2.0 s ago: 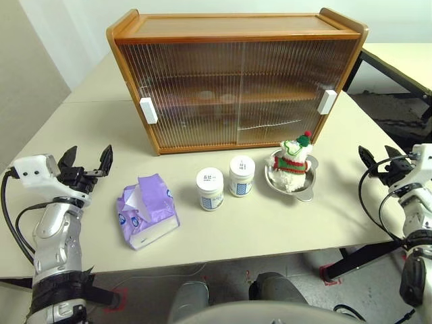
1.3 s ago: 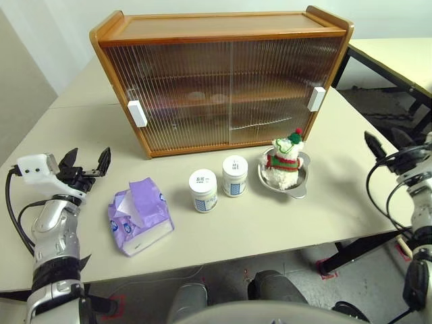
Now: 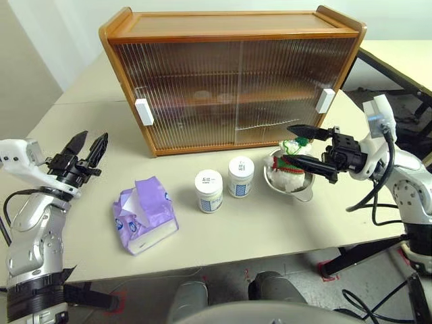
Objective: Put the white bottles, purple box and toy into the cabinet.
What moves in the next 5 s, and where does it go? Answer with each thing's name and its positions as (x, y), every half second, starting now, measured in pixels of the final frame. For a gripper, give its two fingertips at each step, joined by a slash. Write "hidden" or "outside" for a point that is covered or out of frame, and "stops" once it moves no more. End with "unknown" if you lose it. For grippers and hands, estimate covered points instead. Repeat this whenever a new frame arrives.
ribbed glass sliding door: (187, 95) (189, 95) (187, 95) (185, 95) (190, 95) (209, 94) (228, 92) (227, 92) (238, 92) (259, 90) (259, 90)
left gripper: (87, 131)/(107, 133) (117, 129)/(119, 130) (131, 124)/(133, 125) (133, 116)/(135, 119) (141, 111)/(143, 114) (159, 105)/(161, 107) (178, 99)/(180, 101) (179, 109)/(181, 111) (190, 107)/(192, 110) (213, 104)/(214, 107) (221, 106)/(222, 108)

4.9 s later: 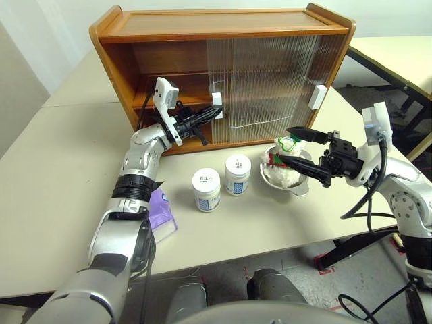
ribbed glass sliding door: (259, 90) (259, 90) (259, 90) (259, 90) (263, 90) (266, 89) (268, 89) (270, 89) (268, 89) (264, 89) (261, 90)
left gripper: (221, 105)/(223, 108) (217, 107)/(219, 109) (213, 104)/(214, 106) (211, 102)/(213, 105) (215, 102)/(216, 104) (216, 100)/(218, 102) (176, 102)/(177, 106) (134, 139)/(143, 157) (108, 178)/(117, 203) (124, 205)/(130, 236) (142, 221)/(146, 237)
right gripper: (279, 157)/(286, 130) (277, 155)/(285, 127) (277, 154)/(286, 126) (279, 149)/(288, 121) (282, 141)/(291, 115) (282, 143)/(290, 117) (279, 146)/(286, 120) (276, 147)/(282, 121) stops

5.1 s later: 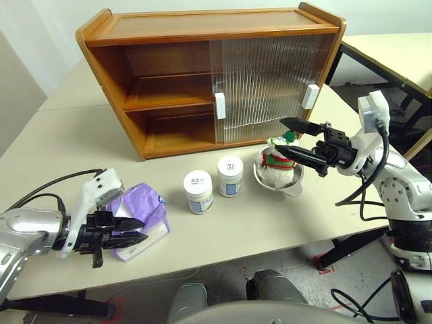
purple tissue pack: (137, 221) (137, 209) (138, 194) (142, 171) (148, 144) (151, 129) (154, 114) (161, 113) (165, 102) (163, 94) (163, 80)
left gripper: (145, 224)/(149, 236) (142, 211)/(147, 218) (144, 193)/(148, 196) (146, 171)/(149, 174) (151, 144)/(154, 148) (154, 130)/(157, 134) (157, 115)/(160, 119) (165, 115)/(168, 119) (169, 105)/(171, 109) (166, 101)/(170, 108) (166, 83)/(171, 89)

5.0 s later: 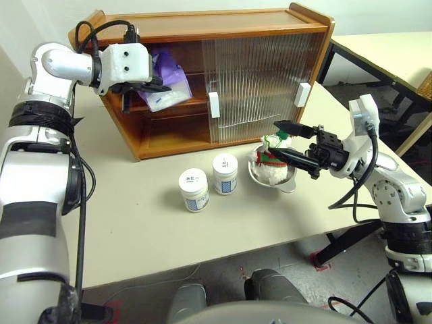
left gripper: (166, 83)/(171, 89) (165, 71)/(165, 103) (168, 56)/(171, 95) (159, 53)/(174, 92) (175, 97)/(178, 100) (165, 97)/(168, 98) (158, 91)/(161, 92) (146, 90)/(149, 90) (153, 109)/(156, 117) (159, 133)/(164, 153) (166, 157)/(171, 188)

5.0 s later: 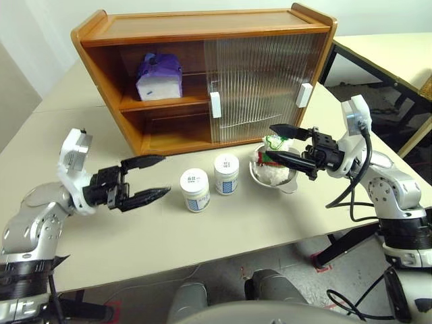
white bottle with blue label: (195, 190) (195, 190) (195, 190) (194, 190) (194, 190) (193, 188) (184, 164) (176, 146) (169, 128) (172, 128) (179, 126)
left gripper: (166, 157)/(171, 188) (173, 177)/(179, 208) (182, 177)/(191, 205) (187, 182)/(196, 209) (191, 180)/(201, 207) (192, 182)/(201, 202) (181, 161)/(194, 177) (173, 145)/(188, 156) (165, 128)/(182, 136) (167, 128)/(185, 135) (171, 126)/(191, 132)

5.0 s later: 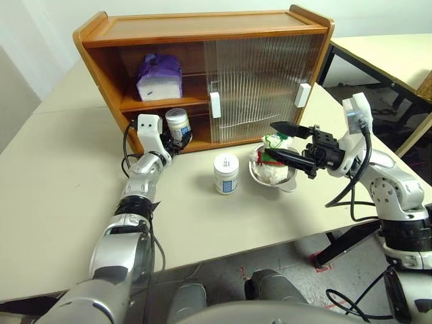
ribbed glass sliding door: (254, 89) (254, 89) (252, 88) (252, 88) (251, 89) (252, 89) (256, 89) (255, 89) (251, 89) (244, 89) (239, 88)
purple tissue pack: (160, 78) (160, 78) (159, 78) (158, 78) (157, 78) (158, 78) (162, 77) (162, 77) (157, 78) (148, 80) (142, 82)
white bottle with blue label: (179, 126) (194, 123) (178, 121) (183, 124) (183, 124) (183, 124) (187, 124) (187, 124) (189, 123) (192, 123) (196, 123)
left gripper: (171, 126)/(191, 132) (186, 124)/(205, 127) (169, 122)/(190, 125) (174, 125)/(194, 128) (164, 126)/(193, 130) (158, 128)/(186, 133) (160, 128)/(169, 130) (166, 127)/(170, 127) (168, 126)/(172, 126) stops

